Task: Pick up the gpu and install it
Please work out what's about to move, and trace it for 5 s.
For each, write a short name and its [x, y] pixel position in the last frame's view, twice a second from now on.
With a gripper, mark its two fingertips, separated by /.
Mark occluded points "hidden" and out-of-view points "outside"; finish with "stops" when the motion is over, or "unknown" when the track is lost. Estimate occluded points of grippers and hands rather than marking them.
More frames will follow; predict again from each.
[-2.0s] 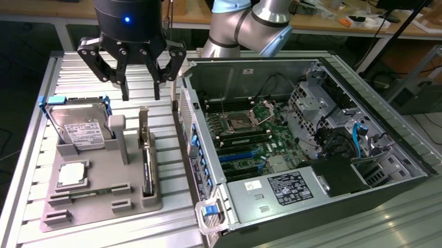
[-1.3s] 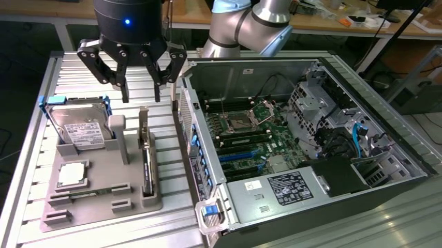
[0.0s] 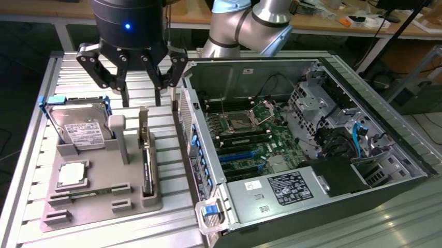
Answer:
gripper: [157, 101]/[128, 102] [157, 102]/[128, 103] [157, 102]/[128, 103] [157, 102]/[128, 103] [157, 104]/[128, 105] [157, 109]/[129, 110] [158, 113]/[129, 114] [158, 115]/[130, 117] [158, 117]/[130, 118] [158, 118]/[130, 120] [159, 120]/[130, 122]

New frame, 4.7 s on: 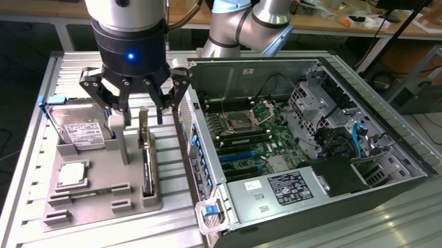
gripper: [158, 119]/[130, 121] [159, 121]/[130, 122] [159, 122]/[131, 124] [159, 123]/[131, 125] [159, 124]/[131, 126] [159, 124]/[131, 126] [159, 125]/[131, 126] [159, 126]/[131, 128] [159, 128]/[131, 129] [159, 129]/[132, 131] [159, 132]/[132, 133]

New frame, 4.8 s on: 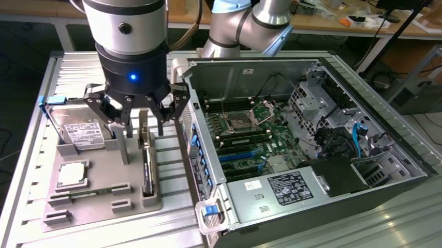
gripper: [159, 131]/[132, 133] [159, 133]/[132, 135] [159, 135]/[132, 137] [158, 136]/[131, 138] [157, 138]/[131, 140] [157, 140]/[130, 142] [157, 141]/[130, 143] [156, 142]/[131, 144] stops

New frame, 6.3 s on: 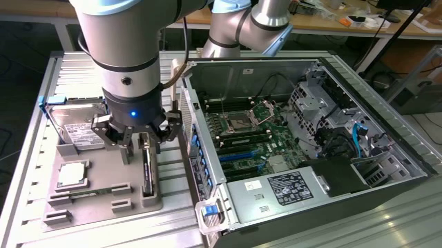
gripper: [157, 149]/[133, 152] [157, 151]/[133, 153] [157, 151]/[133, 153] [157, 152]/[133, 154] [157, 154]/[134, 156] [157, 155]/[134, 158] [157, 157]/[134, 159] stops

